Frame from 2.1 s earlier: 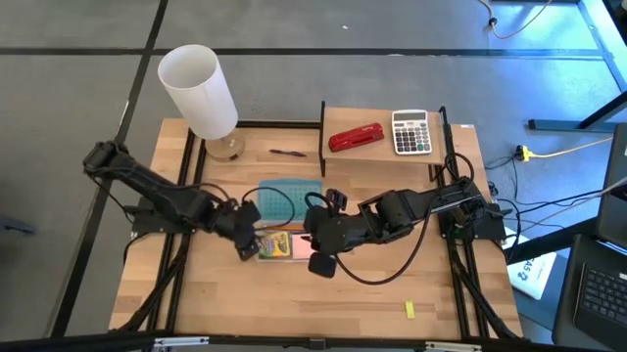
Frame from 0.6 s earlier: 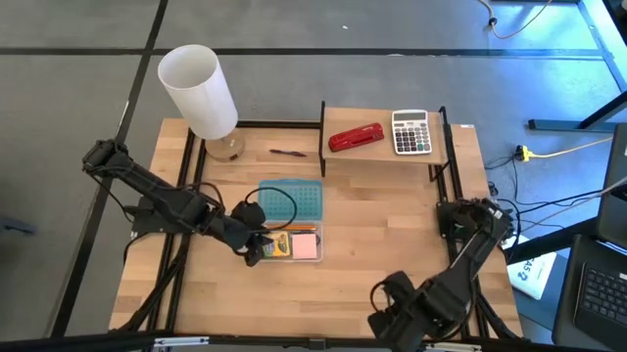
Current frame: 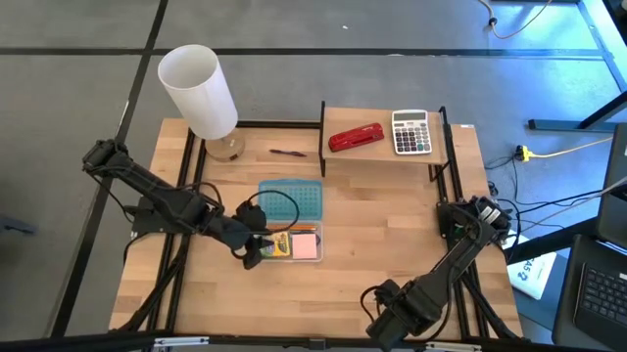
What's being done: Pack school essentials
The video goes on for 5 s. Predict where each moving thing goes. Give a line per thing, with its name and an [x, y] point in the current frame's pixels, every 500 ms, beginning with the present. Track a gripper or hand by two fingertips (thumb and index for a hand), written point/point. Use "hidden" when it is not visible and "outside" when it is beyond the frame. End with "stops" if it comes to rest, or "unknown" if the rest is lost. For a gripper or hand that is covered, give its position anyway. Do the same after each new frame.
hand on the right: outside outside outside outside outside outside outside outside [18, 129]/[16, 140] [12, 81]/[13, 93] [39, 28]/[27, 52]
robot's right gripper: [401, 328]/[409, 322] [398, 319]/[411, 311] [409, 322]/[420, 314] [404, 314]/[415, 307] [405, 308]/[417, 304] [405, 308]/[416, 305] [405, 310]/[416, 307] [404, 308]/[416, 305] stops

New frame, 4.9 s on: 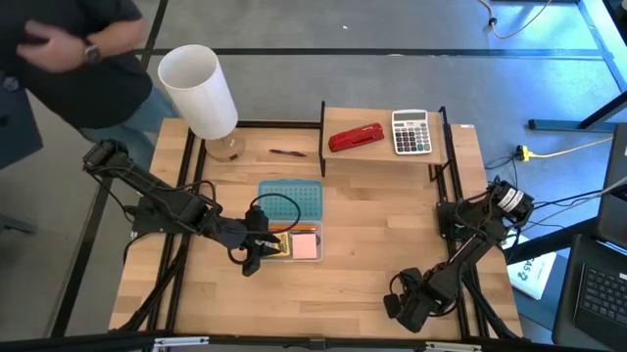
hand on the right: [26, 26]/[18, 49] [91, 33]/[64, 65] [96, 22]/[82, 22] [65, 70]/[50, 75] [0, 99]/[0, 115] outside [0, 227]/[0, 241] [6, 307]/[24, 315] [69, 286]/[56, 309] [54, 279]/[52, 297] [63, 237]/[60, 251]
robot's right gripper: [407, 306]/[412, 305] [404, 304]/[409, 303] [384, 293]/[388, 290] [359, 276]/[362, 273] [353, 267]/[355, 262] [353, 269]/[354, 264] [349, 271]/[350, 266] [323, 255]/[324, 249] [312, 251]/[312, 246] stops

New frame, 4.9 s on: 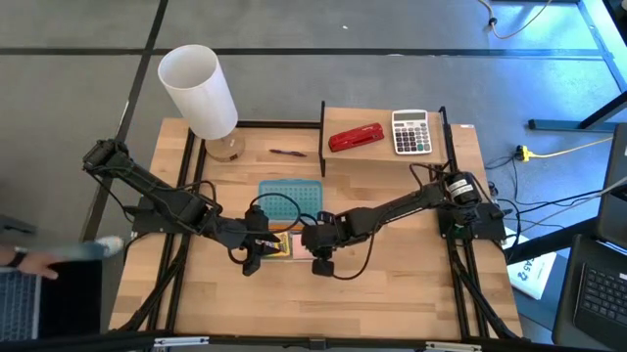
hand on the right: [64, 258]/[57, 277] [61, 151]/[71, 146] [83, 81]/[92, 75] outside outside outside outside [592, 8]/[607, 4] outside outside outside
hand on the left: outside [51, 215]/[57, 227] [118, 118]/[128, 126] [206, 60]/[213, 68] [300, 22]/[303, 31] [389, 19]/[394, 27] [461, 18]/[468, 26] [537, 38]/[544, 47] outside outside outside
robot's left gripper: [279, 242]/[280, 251] [279, 242]/[280, 251] [279, 243]/[280, 252] [276, 242]/[277, 251] [270, 215]/[271, 223] [274, 175]/[274, 184] [278, 155]/[279, 162] [272, 150]/[273, 157] [275, 152]/[275, 159] [274, 151]/[275, 158] [285, 150]/[285, 158]
robot's right gripper: [311, 251]/[311, 246] [311, 253]/[311, 245] [311, 254]/[312, 244] [308, 251]/[310, 241] [309, 242]/[312, 231] [316, 224]/[320, 211] [336, 179]/[342, 167] [337, 158]/[343, 146] [331, 159]/[337, 148] stops

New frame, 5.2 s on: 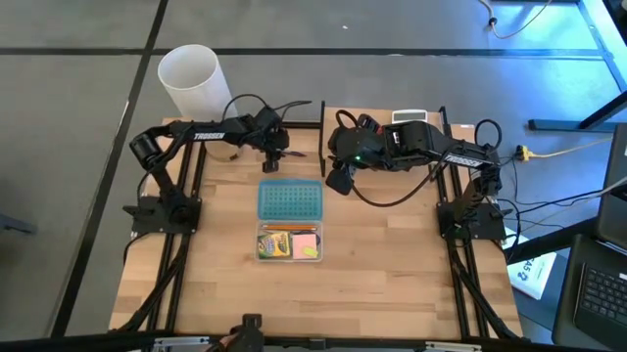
dark red pen: [288, 153] [288, 153] [287, 154] [287, 152] [287, 153] [288, 156] [287, 156] [286, 154] [283, 152] [280, 159] [286, 183]
robot's left gripper: [284, 149]/[284, 156] [282, 151]/[282, 158] [280, 150]/[280, 157] [278, 155]/[278, 161] [278, 154]/[278, 161] [278, 156]/[278, 160] [278, 157]/[278, 158] [277, 156]/[277, 158] [273, 154]/[273, 155] [268, 162]/[268, 163] [268, 189]/[268, 190]

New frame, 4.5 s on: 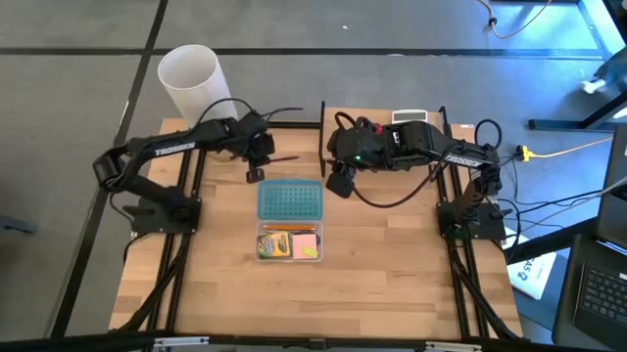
dark red pen: [280, 159] [286, 183] [291, 206] [297, 229] stops
robot's left gripper: [268, 162]/[268, 163] [268, 189]/[268, 190] [269, 216]/[269, 218] [272, 230]/[272, 232] [277, 234]/[277, 236] [280, 233]/[280, 234] [282, 228]/[282, 231] [280, 229]/[280, 235] [276, 226]/[276, 227] [258, 204]/[258, 204] [236, 190]/[236, 190]
robot's right gripper: [328, 162]/[333, 151] [327, 167]/[331, 156] [326, 185]/[328, 173] [326, 186]/[328, 174] [326, 186]/[327, 174] [326, 188]/[327, 176] [325, 187]/[326, 175] [324, 187]/[326, 175] [326, 185]/[327, 177] [338, 187]/[338, 187] [347, 190]/[347, 190]

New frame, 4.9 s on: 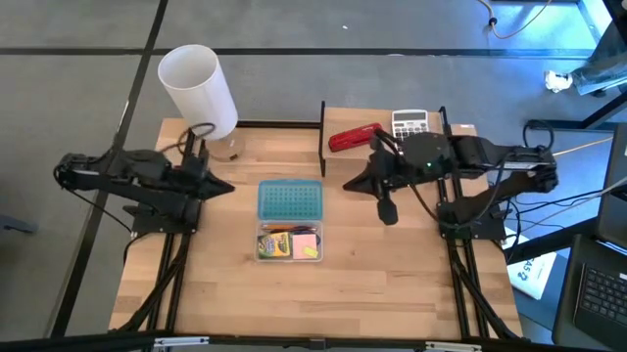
yellow eraser: [310, 251] [310, 251] [310, 251] [310, 251] [310, 251] [310, 252] [309, 253] [308, 254] [305, 258] [306, 264] [308, 271]
dark red pen: [298, 229] [298, 229] [298, 229] [298, 229] [298, 229] [297, 229] [296, 230] [296, 231] [294, 234] [295, 240] [296, 245]
clear pencil box with teal lid: [290, 220] [290, 220] [290, 220] [290, 220] [290, 220] [289, 221] [288, 222] [288, 222] [286, 225] [286, 231] [288, 237]
robot's left gripper: [236, 190]/[236, 190] [245, 199]/[245, 199] [247, 200]/[247, 200] [247, 197]/[247, 197] [252, 191]/[252, 191] [257, 192]/[257, 192] [258, 192]/[258, 192] [258, 192]/[258, 192] [258, 194]/[258, 194] [254, 196]/[254, 196] [256, 204]/[256, 204]
robot's right gripper: [343, 188]/[343, 188] [340, 195]/[340, 195] [338, 201]/[338, 201] [331, 199]/[331, 199] [328, 195]/[328, 195] [322, 194]/[322, 194] [321, 195]/[321, 195] [320, 196]/[321, 195] [322, 198]/[322, 198] [317, 205]/[318, 205] [321, 207]/[321, 207]

